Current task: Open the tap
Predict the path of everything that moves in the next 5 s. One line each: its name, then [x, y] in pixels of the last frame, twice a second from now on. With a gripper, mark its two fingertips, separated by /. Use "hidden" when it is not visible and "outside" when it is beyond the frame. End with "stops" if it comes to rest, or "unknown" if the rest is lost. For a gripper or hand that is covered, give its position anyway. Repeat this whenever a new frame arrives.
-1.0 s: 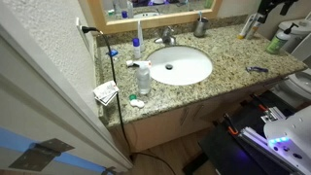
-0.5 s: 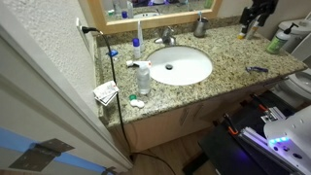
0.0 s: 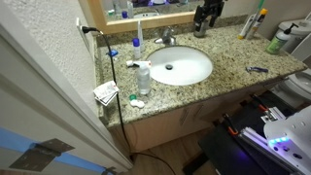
gripper: [210, 26]/[199, 31] [200, 34]/[188, 39] [187, 29]/[175, 30] [185, 28]/[172, 28] [183, 28]/[170, 28] [179, 31]/[167, 32] [175, 32]/[170, 32] [175, 31]/[171, 32] [177, 26]/[173, 27] [177, 25]/[173, 27] [177, 23]/[172, 24]

